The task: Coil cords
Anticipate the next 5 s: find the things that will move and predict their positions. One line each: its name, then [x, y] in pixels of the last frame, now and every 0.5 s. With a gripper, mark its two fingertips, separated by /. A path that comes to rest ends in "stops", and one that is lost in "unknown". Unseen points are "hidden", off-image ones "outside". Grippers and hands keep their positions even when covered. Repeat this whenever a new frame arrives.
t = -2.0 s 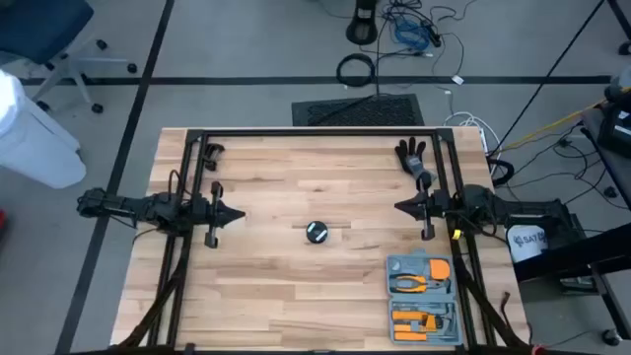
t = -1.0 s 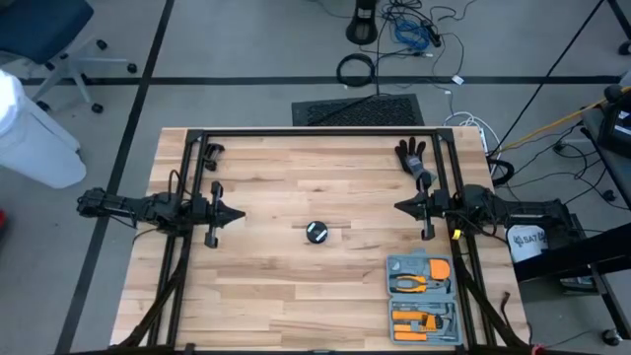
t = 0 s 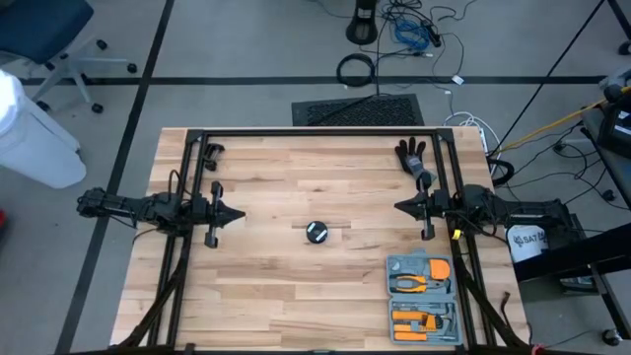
robot's left gripper: [245, 215]/[245, 215] [245, 215]/[245, 215] [245, 215]/[245, 215] [245, 215]/[245, 215] [245, 215]/[245, 215] [245, 215]/[245, 215] [245, 215]/[245, 215] [243, 211]/[243, 211] [235, 200]/[235, 200] [266, 210]/[266, 210] [292, 227]/[292, 227]

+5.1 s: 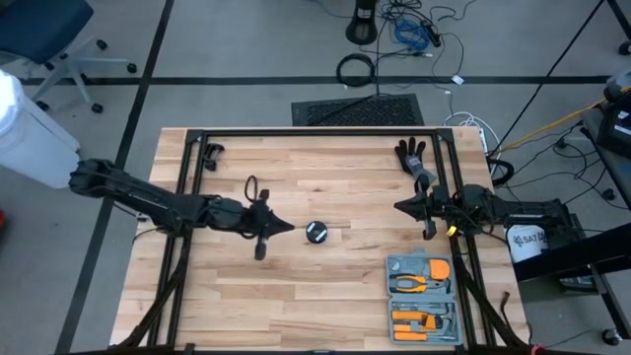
robot's left gripper: [294, 229]/[294, 229] [301, 242]/[301, 247] [300, 238]/[300, 243] [306, 242]/[305, 250] [309, 237]/[307, 246] [310, 229]/[306, 238] [312, 229]/[307, 236] stops
robot's right gripper: [394, 205]/[394, 205] [392, 205]/[392, 205] [394, 203]/[394, 203] [385, 208]/[385, 206] [382, 210]/[381, 204] stops

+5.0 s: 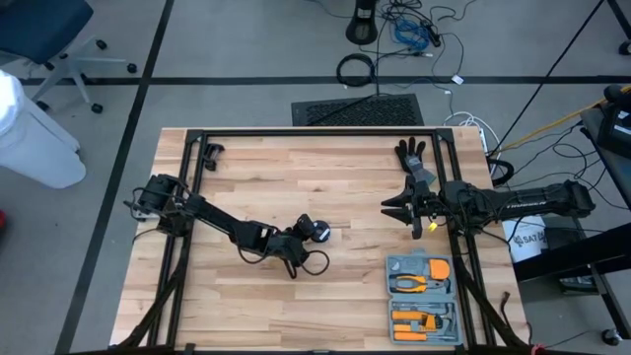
black spool of white wire: [319, 232] [323, 230] [325, 228] [327, 226] [330, 226] [331, 229] [332, 233] stops
robot's left gripper: [314, 230]/[311, 234] [316, 231]/[316, 231] [318, 227]/[318, 227] [321, 223]/[321, 223] [323, 223]/[323, 223] [323, 227]/[323, 227] [323, 229]/[323, 229] stops
robot's right gripper: [381, 211]/[380, 204] [381, 211]/[380, 205] [380, 211]/[379, 205] [362, 221]/[362, 214] [343, 229]/[343, 218] stops

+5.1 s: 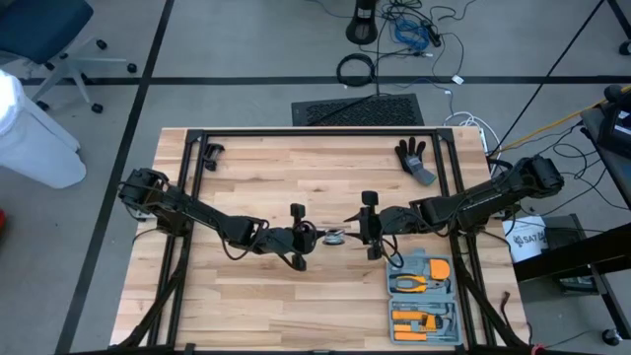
black spool of white wire: [333, 237] [334, 237] [334, 238] [334, 234] [332, 217] [332, 202] stops
robot's left gripper: [324, 233]/[324, 233] [325, 234]/[325, 234] [325, 234]/[325, 234] [322, 228]/[323, 236] [316, 239]/[317, 248] [316, 220]/[321, 228] [333, 232]/[336, 241] [346, 228]/[348, 234] [344, 218]/[346, 224] [344, 219]/[345, 220] [342, 228]/[342, 228]
robot's right gripper: [344, 233]/[344, 223] [339, 235]/[339, 226] [339, 234]/[339, 234] [340, 231]/[340, 231] [341, 216]/[341, 216] [341, 200]/[341, 200] [339, 204]/[339, 204] stops

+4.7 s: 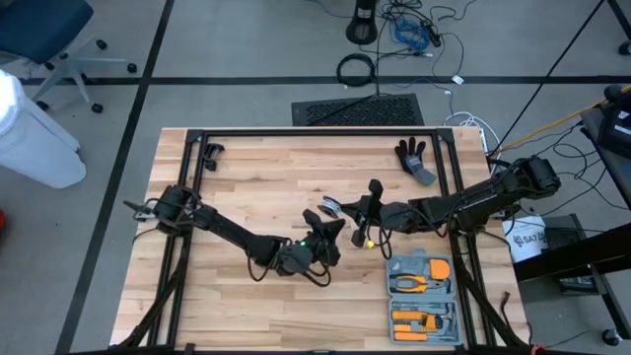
black spool of white wire: [330, 206] [332, 205] [340, 206] [340, 210] [340, 214] [340, 219] [341, 227] [341, 234] [336, 226] [339, 218] [337, 219]
robot's left gripper: [345, 222]/[345, 222] [336, 227]/[336, 227] [324, 223]/[324, 223] [299, 209]/[299, 209] [297, 201]/[297, 201] [302, 207]/[302, 207] [284, 200]/[288, 209] [279, 222]/[281, 230] [296, 225]/[296, 233] [295, 218]/[295, 226] [298, 222]/[298, 235]
robot's right gripper: [338, 207]/[338, 207] [342, 204]/[342, 204] [348, 207]/[348, 207] [347, 215]/[347, 215] [350, 220]/[350, 220] [348, 215]/[348, 215] [350, 228]/[350, 228] [347, 231]/[347, 231] [343, 222]/[343, 222] [346, 221]/[346, 221] [343, 213]/[343, 213]

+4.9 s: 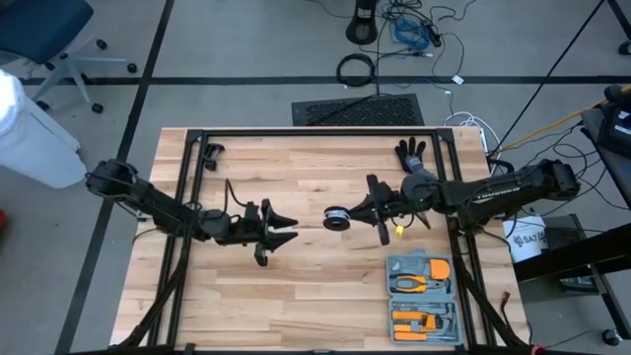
black spool of white wire: [337, 219] [334, 219] [333, 222] [332, 225] [331, 225] [331, 225] [332, 225] [333, 226] [333, 224] [329, 212] [328, 205]
robot's left gripper: [298, 223]/[298, 235] [299, 216]/[300, 230] [313, 229]/[316, 243] [321, 232]/[323, 247] [318, 227]/[322, 241] [323, 232]/[326, 244] [323, 230]/[324, 232] [317, 230]/[317, 230] [299, 227]/[299, 227] [310, 233]/[310, 234] [322, 242]/[322, 242]
robot's right gripper: [343, 215]/[343, 215] [341, 216]/[341, 216] [338, 216]/[338, 216] [338, 221]/[338, 221] [338, 221]/[338, 221] [338, 221]/[338, 221] [339, 222]/[339, 222] [340, 225]/[340, 225] [342, 221]/[342, 221] [338, 210]/[338, 210] [336, 204]/[336, 204]

